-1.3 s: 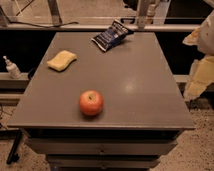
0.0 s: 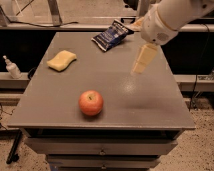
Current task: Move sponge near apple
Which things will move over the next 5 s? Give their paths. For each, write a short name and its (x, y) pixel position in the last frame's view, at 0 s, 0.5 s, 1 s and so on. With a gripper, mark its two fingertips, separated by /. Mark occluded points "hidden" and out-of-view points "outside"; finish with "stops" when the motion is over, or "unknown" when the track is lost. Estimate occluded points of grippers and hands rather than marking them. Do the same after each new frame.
yellow sponge: (62, 60) (62, 60) (62, 60) (62, 60) (62, 60) (62, 60) (62, 60) (63, 60) (64, 60) (67, 57) (80, 48)
robot gripper: (134, 73)/(126, 27) (107, 70)/(104, 24) (106, 68)/(104, 21) (88, 64)/(91, 21) (72, 63)/(78, 25) (64, 68)/(71, 33) (61, 70)/(66, 45) (62, 69)/(66, 51) (62, 69)/(66, 53) (66, 66)/(69, 50) (78, 58)/(81, 40)

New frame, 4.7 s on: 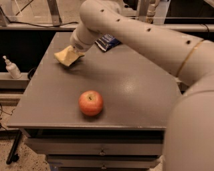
yellow sponge: (69, 55) (85, 44) (102, 32) (121, 42) (126, 56) (124, 71) (122, 86) (120, 90) (118, 94) (118, 90) (117, 95)
robot gripper: (67, 65)/(71, 49) (83, 55)/(87, 35) (99, 44)/(103, 22) (118, 55)/(123, 32) (123, 69)/(128, 44) (122, 84)/(126, 59) (120, 100)/(123, 73) (119, 104)/(121, 77) (118, 108)/(119, 80) (117, 105)/(120, 71) (120, 114)/(123, 62)

